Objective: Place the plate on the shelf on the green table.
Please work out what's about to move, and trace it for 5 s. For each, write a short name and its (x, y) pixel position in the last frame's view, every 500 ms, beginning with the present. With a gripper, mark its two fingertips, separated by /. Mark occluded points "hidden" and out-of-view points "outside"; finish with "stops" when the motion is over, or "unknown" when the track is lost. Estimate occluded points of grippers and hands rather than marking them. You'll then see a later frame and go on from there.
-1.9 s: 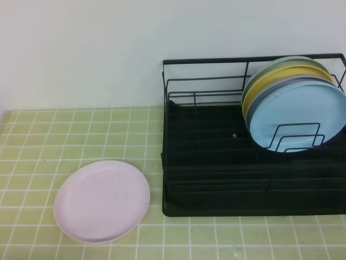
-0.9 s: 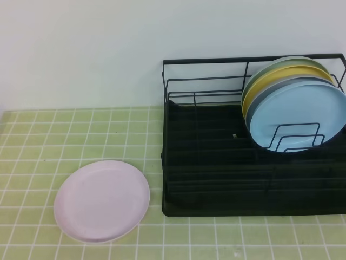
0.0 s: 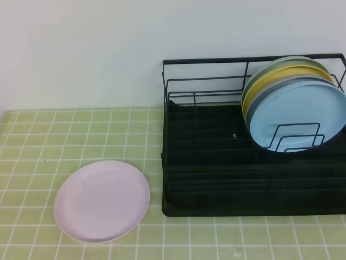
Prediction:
pink plate: (102, 201) (102, 201) (102, 201) (102, 201) (102, 201) (103, 201) (104, 201) (105, 199) (103, 185) (108, 145) (124, 67)
left gripper: outside outside outside outside (69, 173)/(64, 185) (74, 178)/(66, 192) (79, 184)/(68, 198) (81, 185)/(70, 198) (75, 164)/(65, 175) (67, 123)/(60, 135) (55, 50)/(56, 68)

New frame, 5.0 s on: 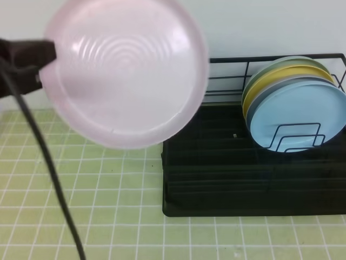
pink plate: (124, 67) (194, 37) (268, 52) (317, 102) (314, 114) (313, 113) (315, 91) (316, 73) (304, 89) (306, 103) (303, 117)
left gripper: (55, 50)/(56, 68) (91, 5)/(89, 23) (161, 10)/(161, 29) (221, 32)/(223, 53) (269, 66)/(254, 54) (297, 87)/(273, 54) outside outside (15, 225)/(5, 248) stops
right gripper: outside outside outside outside outside outside outside outside (328, 51)/(325, 64) (324, 67)/(322, 79) (319, 75)/(316, 89)

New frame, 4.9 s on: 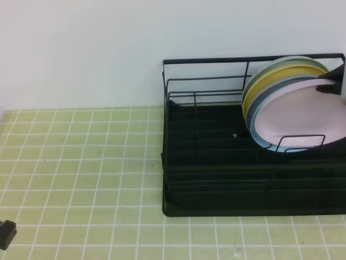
pink plate: (304, 114) (300, 128) (298, 129) stops
left gripper: (15, 225)/(5, 248) (11, 222)/(2, 246) (11, 222)/(2, 246) (10, 221)/(1, 245) (9, 221)/(1, 245) (9, 221)/(1, 245) outside outside outside outside outside
right gripper: (318, 77)/(317, 88) (320, 69)/(315, 90) (322, 66)/(314, 91) outside outside outside outside outside outside outside outside

